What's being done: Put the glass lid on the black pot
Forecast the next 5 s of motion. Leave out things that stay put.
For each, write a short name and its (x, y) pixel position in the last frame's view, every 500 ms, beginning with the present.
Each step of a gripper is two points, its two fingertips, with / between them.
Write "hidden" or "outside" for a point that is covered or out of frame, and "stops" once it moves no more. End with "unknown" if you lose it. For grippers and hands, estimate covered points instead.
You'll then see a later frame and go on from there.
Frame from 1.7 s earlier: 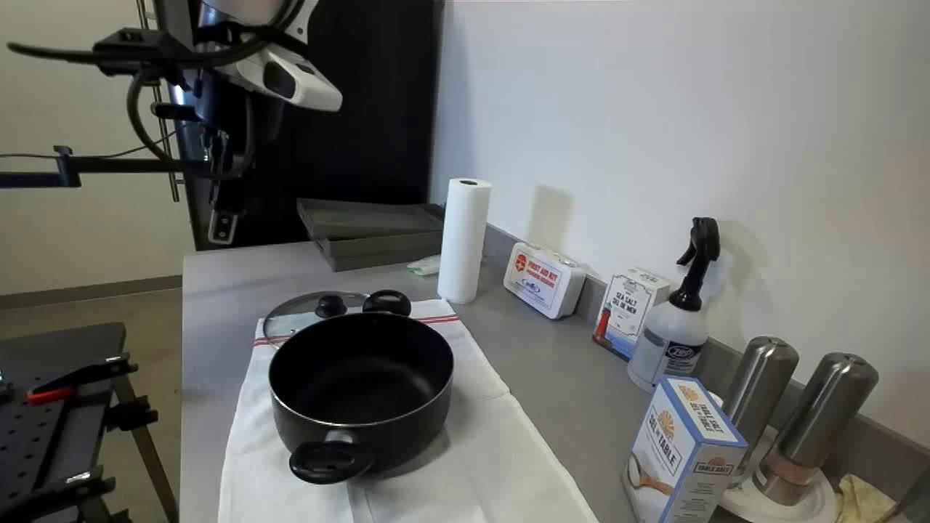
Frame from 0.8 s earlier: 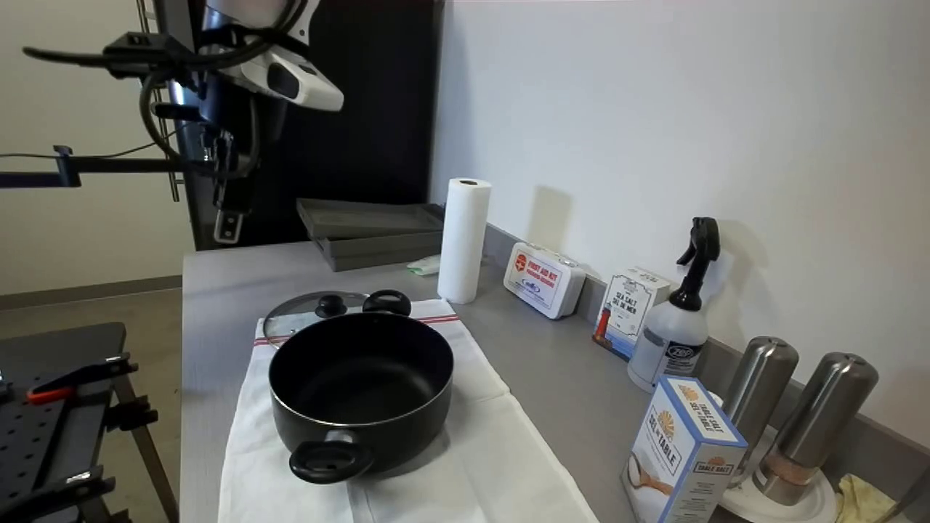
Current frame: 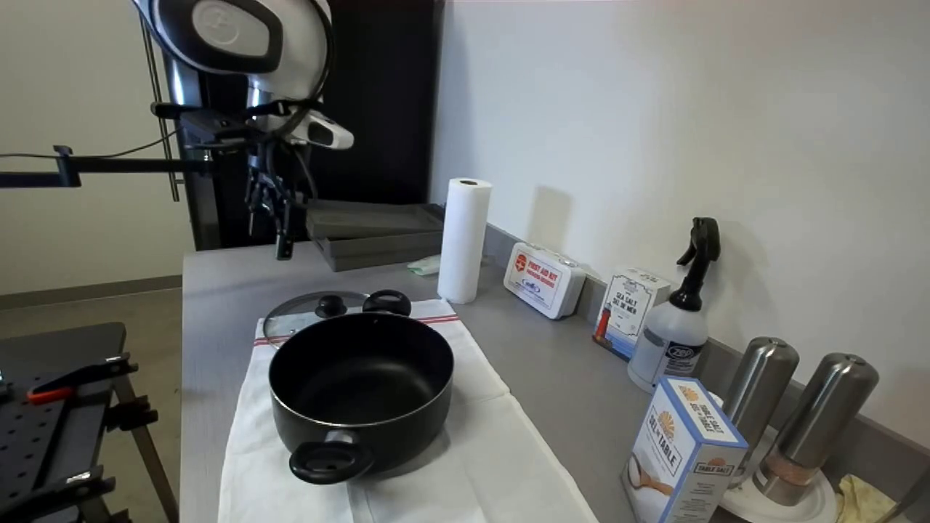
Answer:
glass lid with black knob: (328, 320) (328, 320) (328, 320) (328, 320) (328, 320) (328, 320) (328, 315) (321, 299) (313, 282) (324, 274) (344, 282)
gripper: (284, 260)/(260, 239) (323, 275)/(293, 259) (343, 289)/(312, 273) (343, 303)/(312, 287) (344, 310)/(314, 296) (342, 310)/(325, 302) (342, 308)/(325, 300) (337, 286)/(320, 280) (326, 267)/(307, 261) (337, 257)/(319, 252) (358, 265)/(340, 259)

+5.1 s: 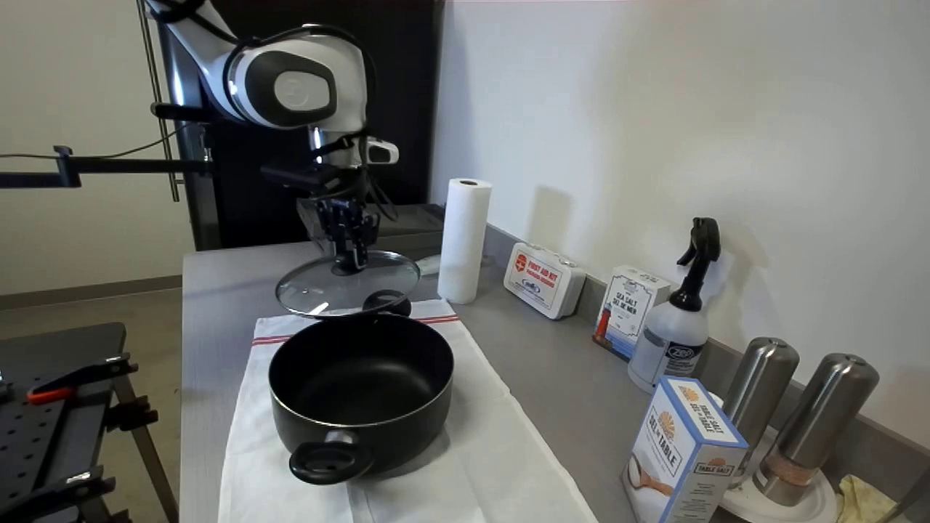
glass lid with black knob: (347, 283) (366, 304) (368, 321) (368, 336) (366, 346) (369, 357) (370, 362) (367, 363) (364, 363) stops
gripper: (361, 267)/(344, 261) (382, 289)/(366, 280) (383, 305)/(369, 293) (384, 317)/(372, 302) (379, 328)/(370, 311) (385, 338)/(376, 321) (385, 346)/(375, 328) (384, 346)/(374, 328) (378, 347)/(369, 329) stops

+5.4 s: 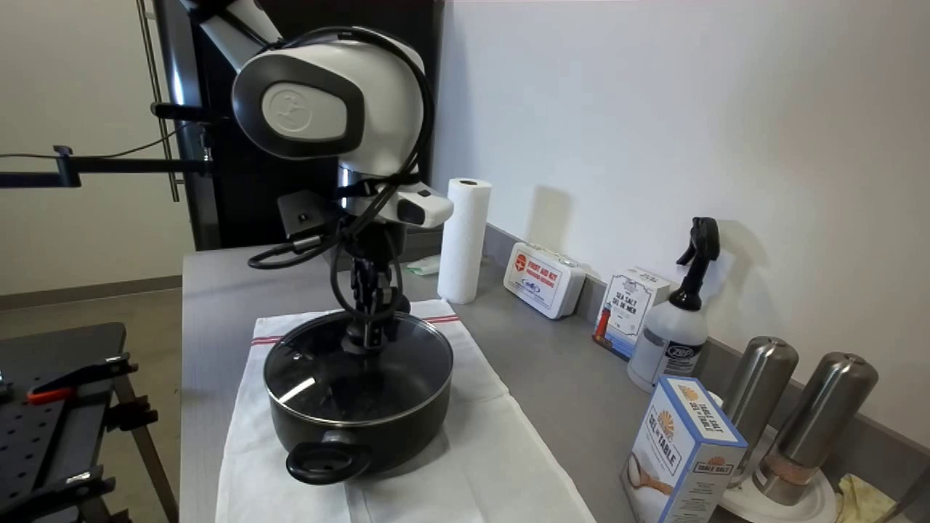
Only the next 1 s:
gripper: (373, 348)/(363, 328) (378, 347)/(362, 314) (380, 342)/(364, 309)

